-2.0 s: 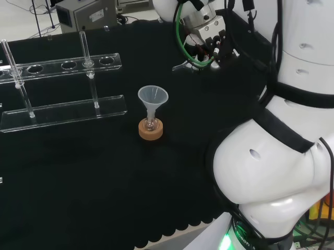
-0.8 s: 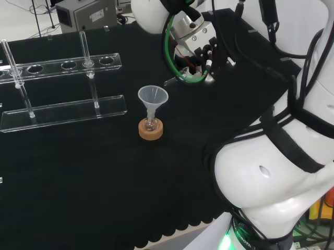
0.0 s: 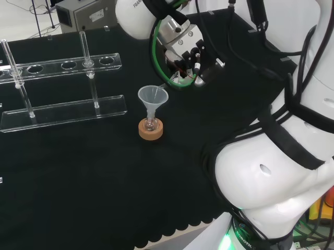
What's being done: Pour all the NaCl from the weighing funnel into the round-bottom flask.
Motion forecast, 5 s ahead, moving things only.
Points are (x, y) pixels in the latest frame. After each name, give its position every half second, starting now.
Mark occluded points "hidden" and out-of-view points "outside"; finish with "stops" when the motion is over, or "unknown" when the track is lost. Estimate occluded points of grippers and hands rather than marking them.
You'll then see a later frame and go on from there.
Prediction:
glass weighing funnel: (174, 80) (172, 80) (170, 80) (170, 80) (169, 81) (169, 81) (167, 82) (167, 82) (166, 82) stops
robot's hand: (182, 84) (180, 82) (179, 81) (178, 81) (177, 79) (179, 81) (178, 80) (177, 79) (177, 77) stops

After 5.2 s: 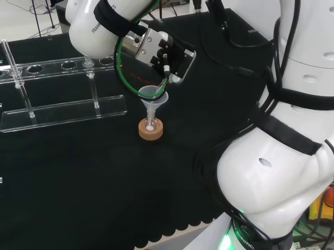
glass weighing funnel: (164, 82) (163, 83) (162, 83) (162, 83) (161, 83) (159, 83) stops
robot's hand: (175, 76) (176, 75) (174, 74) (173, 74) (171, 73) (171, 72) (167, 71) stops

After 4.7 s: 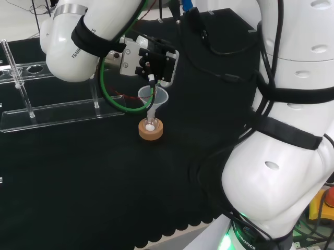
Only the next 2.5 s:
glass weighing funnel: (157, 84) (159, 81) (162, 80) (165, 77) stops
robot's hand: (168, 70) (169, 70) (173, 72) (177, 72) (180, 68) (175, 72)

